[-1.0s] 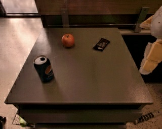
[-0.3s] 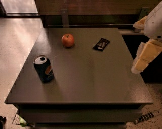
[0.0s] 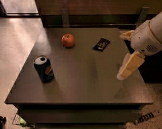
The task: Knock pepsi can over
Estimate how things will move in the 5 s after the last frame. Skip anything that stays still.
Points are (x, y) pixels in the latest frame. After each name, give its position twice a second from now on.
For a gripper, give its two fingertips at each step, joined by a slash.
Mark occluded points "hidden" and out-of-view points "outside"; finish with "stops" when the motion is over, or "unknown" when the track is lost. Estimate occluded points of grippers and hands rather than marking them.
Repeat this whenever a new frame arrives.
robot gripper: (119, 78)/(120, 36) (92, 82)/(98, 44) (78, 81)/(86, 46) (71, 79)/(80, 47) (68, 79)/(77, 47) (62, 79)/(72, 46) (52, 78)/(63, 44) (46, 81)/(56, 49) (40, 85)/(49, 54) (39, 76)/(44, 60) (38, 76)/(44, 60)

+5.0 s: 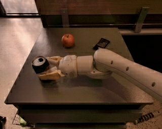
blue pepsi can: (43, 70) (43, 70) (45, 67) (49, 63) (50, 64) (50, 68) (50, 71) (49, 73) (49, 74) (49, 73) (49, 71)
robot gripper: (38, 76)/(44, 60) (39, 76)/(44, 60) (42, 74)/(46, 59) (46, 70)/(48, 56) (47, 71)/(49, 58) (48, 75)/(50, 61) (48, 79)/(50, 65) (47, 83)/(50, 68) (47, 84)/(49, 69) (47, 86)/(50, 66) (46, 92)/(51, 58)

